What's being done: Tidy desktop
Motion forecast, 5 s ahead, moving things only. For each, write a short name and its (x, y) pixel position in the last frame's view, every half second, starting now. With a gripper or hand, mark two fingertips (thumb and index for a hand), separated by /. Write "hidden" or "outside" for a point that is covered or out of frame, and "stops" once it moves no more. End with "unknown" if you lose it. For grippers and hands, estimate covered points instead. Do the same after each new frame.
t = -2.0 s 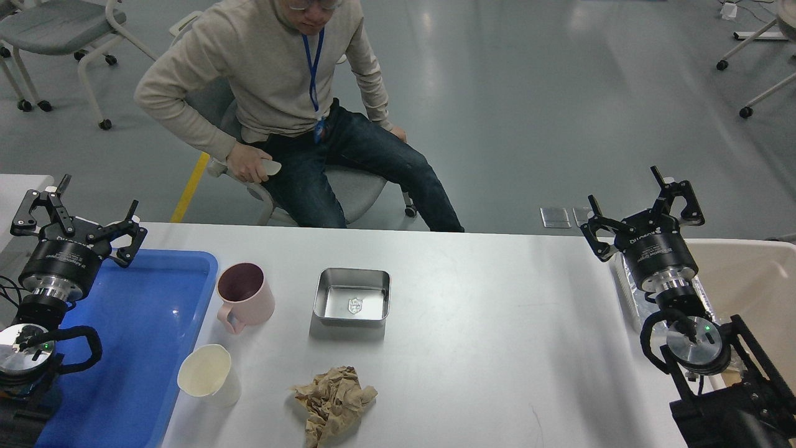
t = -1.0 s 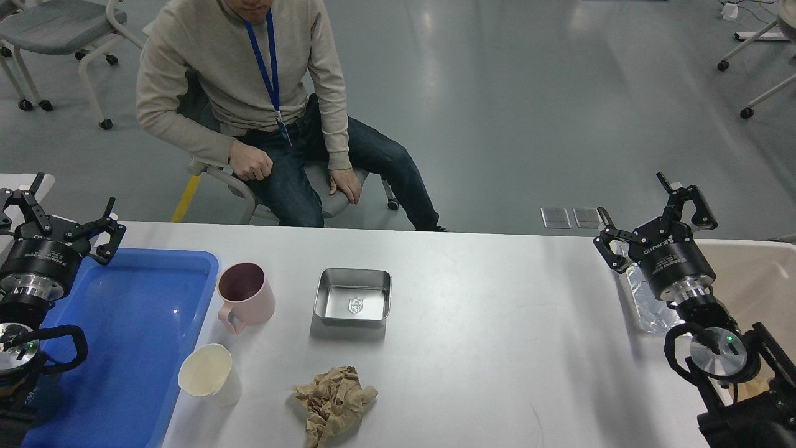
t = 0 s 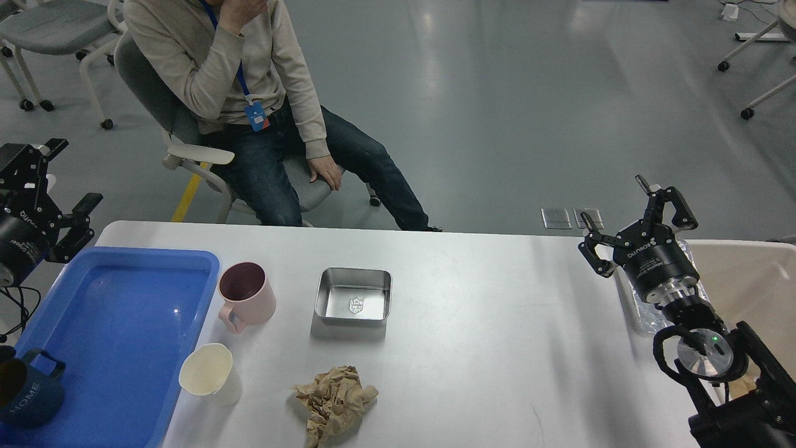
hand on the left: (257, 0)/(269, 3) (240, 6)/(253, 7) (228, 25)/(237, 22) (224, 34)/(232, 27) (290, 98)/(294, 106) (294, 140)/(296, 150) (295, 170)/(295, 181) (300, 168)/(300, 179) stops
hand on the right: (311, 180)/(333, 189) (312, 176)/(331, 187) (335, 147)/(347, 156) (339, 146)/(347, 155) (340, 147)/(348, 157) (332, 135)/(339, 154) (326, 125)/(331, 151) stops
robot's left gripper: (65, 141)/(96, 191) (67, 195)/(52, 234) (44, 218)/(6, 245) (88, 261)/(52, 286) (111, 283)/(74, 305) (158, 268)/(122, 286) (207, 271)/(173, 288) (233, 276)/(201, 293) (229, 278)/(202, 290) (227, 282)/(212, 289) (229, 291)/(229, 291)
robot's right gripper: (635, 172)/(586, 205) (634, 175)/(586, 210) (638, 186)/(595, 223) (640, 185)/(597, 223) (638, 188)/(595, 225) (638, 193)/(595, 230) (642, 196)/(598, 233) (641, 199)/(597, 236) (643, 201)/(599, 237) stops

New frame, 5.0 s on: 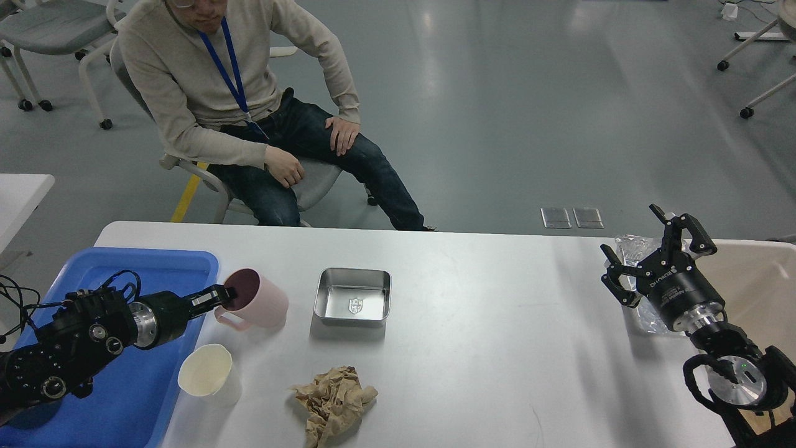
pink mug: (254, 300) (220, 277) (169, 260) (125, 312) (103, 354) (89, 391) (90, 394) (102, 395) stops
hand on the right: (327, 126)/(332, 151) (327, 138)/(336, 158) (330, 154)/(343, 169) (307, 167)/(335, 182) stops
robot's left gripper: (229, 291)/(229, 291) (214, 270)/(214, 270) (134, 254)/(134, 254) (78, 297)/(77, 297) (71, 343)/(70, 343) (59, 384)/(57, 384) (62, 387)/(53, 390) (93, 377)/(51, 392) (113, 294)/(73, 302) (133, 214)/(96, 215) (78, 197)/(34, 212)

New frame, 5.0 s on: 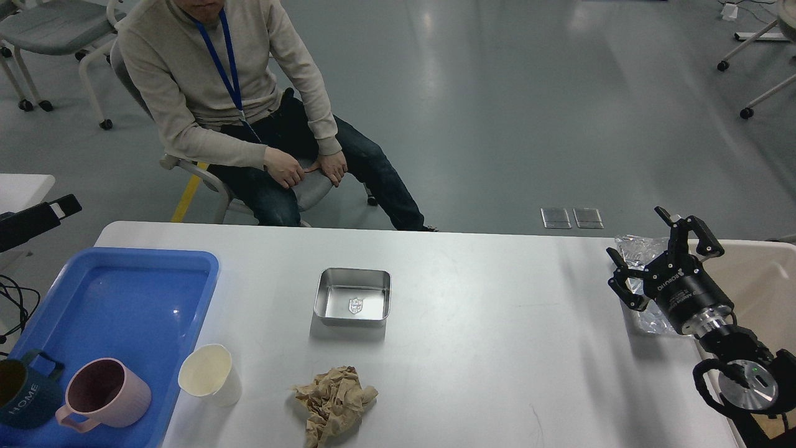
small stainless steel tray: (352, 297) (352, 297) (352, 297) (352, 297) (352, 297) (352, 297) (352, 297) (352, 298) (351, 300) (336, 279) (308, 245)
robot's left gripper: (76, 197)/(32, 213) (79, 213)/(36, 230) (160, 219)/(127, 237) (247, 234)/(216, 250) (303, 255)/(272, 270) (334, 279)/(303, 290) (329, 289)/(309, 296) (329, 298)/(316, 301) (319, 307)/(319, 307) (318, 286)/(318, 286) (281, 248)/(281, 248)

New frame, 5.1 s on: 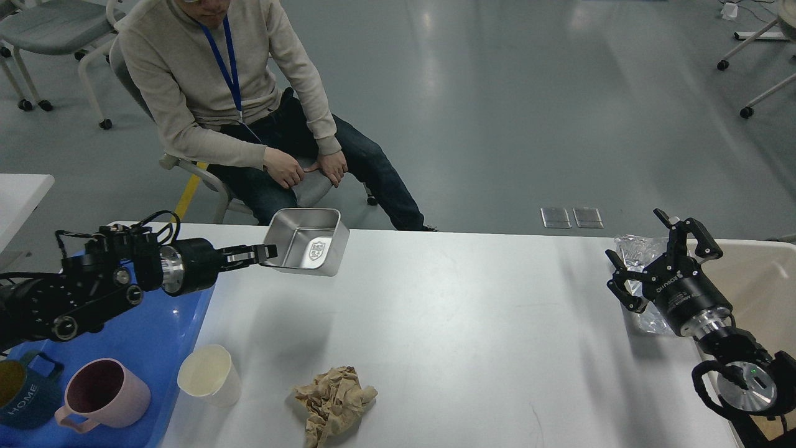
small stainless steel tray: (305, 241) (210, 212) (144, 240) (99, 277) (107, 287) (125, 308) (129, 317) stops
robot's left gripper: (273, 247)/(273, 247) (161, 216)/(161, 216) (112, 252)/(111, 252) (55, 289)/(53, 289) (81, 300)/(78, 300) (91, 318)/(85, 320) (100, 301)/(56, 314) (83, 170)/(54, 202) (15, 41)/(34, 93) (104, 28)/(136, 81) (96, 60)/(139, 106)

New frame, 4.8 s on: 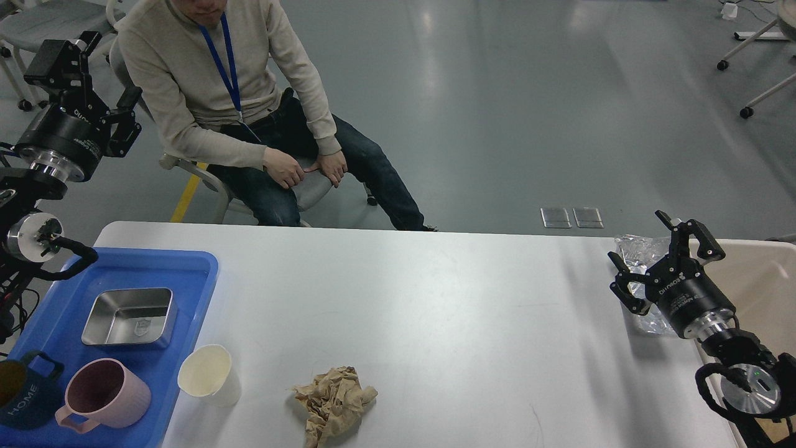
robot's left gripper: (95, 35)/(134, 86) (100, 94)/(140, 137) (116, 126)/(160, 164) (154, 171)/(204, 201) (141, 195)/(191, 222) (143, 196)/(194, 223) (154, 200)/(204, 227) (158, 204)/(207, 230) (158, 209)/(207, 236) (154, 214)/(202, 241) (153, 215)/(201, 242)
robot's right gripper: (655, 208)/(612, 245) (654, 207)/(611, 245) (654, 208)/(612, 245) (673, 201)/(637, 243) (671, 200)/(684, 238) (724, 210)/(775, 221) (741, 231)/outside (755, 239)/outside (702, 275)/(753, 287) (681, 304)/(716, 340) (663, 305)/(682, 349)

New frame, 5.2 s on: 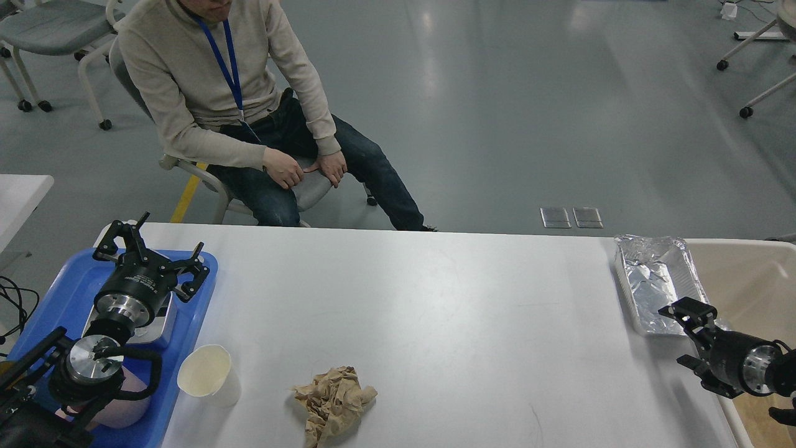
aluminium foil tray: (663, 287) (663, 287) (663, 287) (636, 269) (647, 257) (622, 266) (577, 274) (496, 269) (464, 290) (446, 291) (440, 295)
robot's left gripper: (153, 217)/(200, 244) (152, 220)/(199, 247) (149, 224)/(197, 251) (149, 225)/(196, 252) (149, 226)/(197, 253) (140, 222)/(189, 250) (131, 219)/(180, 247) (114, 208)/(163, 237) (104, 215)/(154, 244) (90, 207)/(132, 244) (91, 202)/(132, 240)
robot's right gripper: (660, 307)/(677, 351) (658, 313)/(666, 339) (658, 327)/(658, 327) (652, 315)/(652, 315) (682, 297)/(682, 297) (710, 286)/(710, 286) (620, 291)/(620, 291) (545, 274)/(545, 274) (514, 294)/(514, 294) (494, 303)/(494, 303) (489, 306)/(489, 306)

